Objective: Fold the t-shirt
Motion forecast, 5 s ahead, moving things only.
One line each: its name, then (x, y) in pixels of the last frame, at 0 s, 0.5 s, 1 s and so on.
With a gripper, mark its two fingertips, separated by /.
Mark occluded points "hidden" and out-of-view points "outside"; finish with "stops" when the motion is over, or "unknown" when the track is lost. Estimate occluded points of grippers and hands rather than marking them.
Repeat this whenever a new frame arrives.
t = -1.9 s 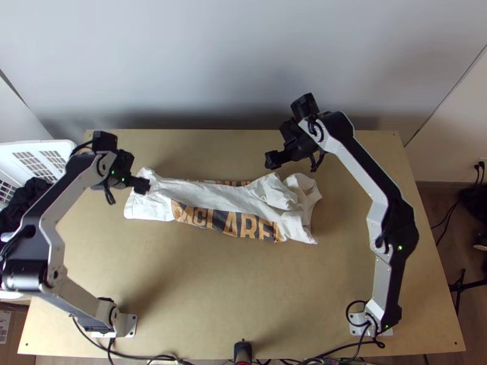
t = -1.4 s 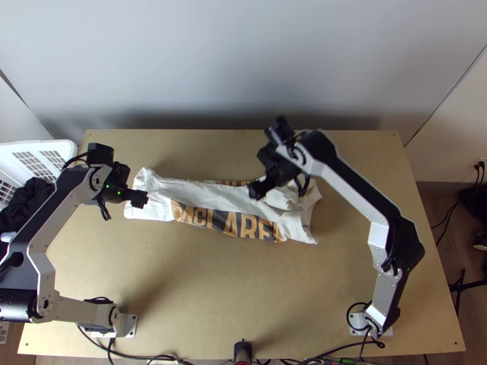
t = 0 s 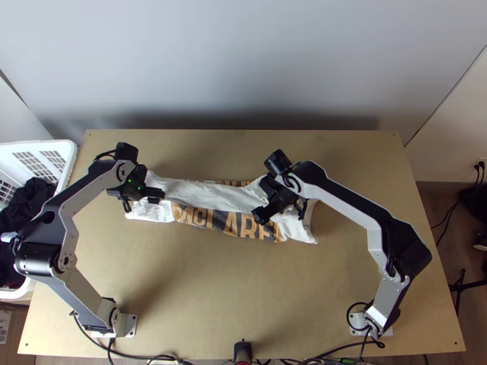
white printed t-shirt: (232, 206) (225, 203) (217, 200) (218, 199) (233, 200) (249, 202) (253, 206) (254, 210) stops
robot's left gripper: (140, 201)/(158, 204) (149, 193)/(150, 193) (130, 183)/(131, 183) (152, 171)/(153, 171) (194, 172)/(196, 173) (239, 183)/(240, 184) (267, 206)/(268, 207) (262, 199)/(278, 214) (206, 176)/(225, 185) (192, 195)/(211, 202) (189, 197)/(207, 205)
robot's right gripper: (254, 223)/(273, 210) (254, 221)/(273, 208) (254, 206)/(275, 193) (271, 198)/(293, 187) (285, 208)/(307, 197) (294, 217)/(316, 207) (299, 216)/(321, 207) (299, 217)/(321, 208) (273, 208)/(295, 195) (221, 206)/(240, 186) (220, 213)/(237, 196)

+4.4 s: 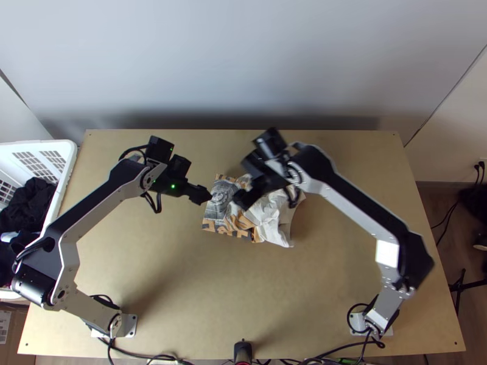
white printed t-shirt: (254, 210) (254, 210) (254, 210) (256, 210) (257, 210) (257, 210) (257, 210) (257, 210) (273, 205) (310, 191) (348, 178)
robot's left gripper: (194, 192)/(212, 200) (190, 198)/(208, 206) (192, 193)/(210, 201) (197, 191)/(214, 199) (195, 188)/(213, 195) (187, 189)/(205, 196) (174, 193)/(193, 199) (167, 193)/(187, 198) (162, 193)/(181, 198) (159, 193)/(179, 197) (157, 194)/(177, 198)
robot's right gripper: (230, 203)/(249, 185) (214, 215)/(231, 197) (249, 208)/(268, 194) (268, 219)/(288, 208) (277, 211)/(298, 200) (265, 191)/(288, 180) (237, 217)/(256, 201) (243, 234)/(260, 216) (261, 218)/(280, 203) (291, 199)/(312, 188) (330, 180)/(353, 176)

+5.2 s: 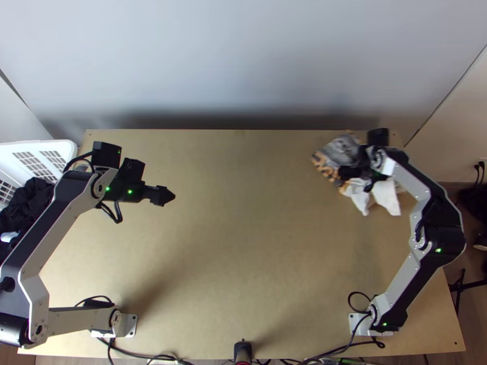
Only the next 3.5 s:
white printed t-shirt: (363, 173) (389, 172) stops
robot's left gripper: (155, 195)/(175, 199) (152, 199)/(173, 203) (151, 202)/(172, 206) (135, 197)/(159, 204) (115, 207)/(143, 216) (104, 220)/(135, 230) (111, 230)/(139, 238) (110, 233)/(138, 240)
robot's right gripper: (347, 176)/(371, 175) (371, 170)/(396, 175) (359, 138)/(384, 144) (333, 151)/(360, 152) (327, 187)/(356, 182) (331, 203)/(361, 195) (335, 227)/(365, 218) (338, 229)/(368, 222)

